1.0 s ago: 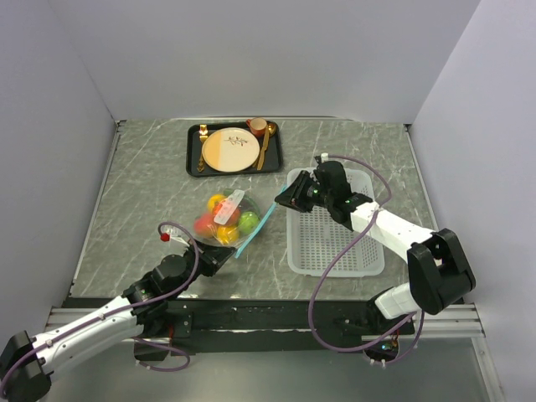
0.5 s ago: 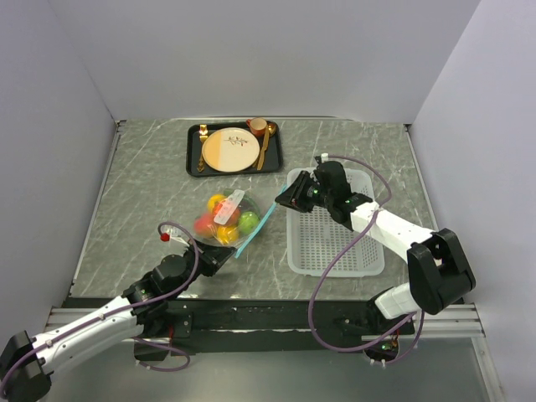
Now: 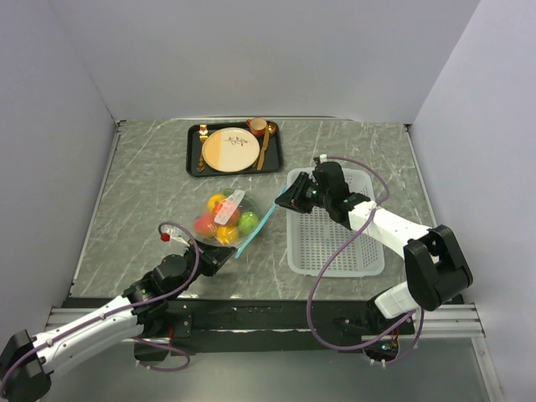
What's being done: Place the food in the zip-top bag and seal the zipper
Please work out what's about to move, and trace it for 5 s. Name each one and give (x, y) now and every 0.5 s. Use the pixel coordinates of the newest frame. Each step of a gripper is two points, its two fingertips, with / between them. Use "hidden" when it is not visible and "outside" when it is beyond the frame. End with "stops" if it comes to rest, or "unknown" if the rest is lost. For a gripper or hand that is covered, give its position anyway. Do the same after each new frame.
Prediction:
robot's left gripper: (234, 248)/(234, 248) (234, 248)/(234, 248) (233, 248)/(233, 248) (230, 248)/(230, 248) (229, 250)/(229, 250) (228, 251)/(228, 251) (226, 253)/(227, 251) (215, 256)/(227, 245) (190, 230)/(213, 220) (160, 182)/(184, 168) (161, 156)/(185, 145)
robot's right gripper: (276, 200)/(279, 203) (277, 201)/(277, 202) (277, 200)/(278, 200) (277, 194)/(278, 195) (281, 192)/(281, 193) (280, 192)/(281, 192) (279, 185)/(289, 192) (295, 180)/(311, 188) (321, 179)/(343, 189) (332, 185)/(356, 196) (342, 183)/(367, 195)

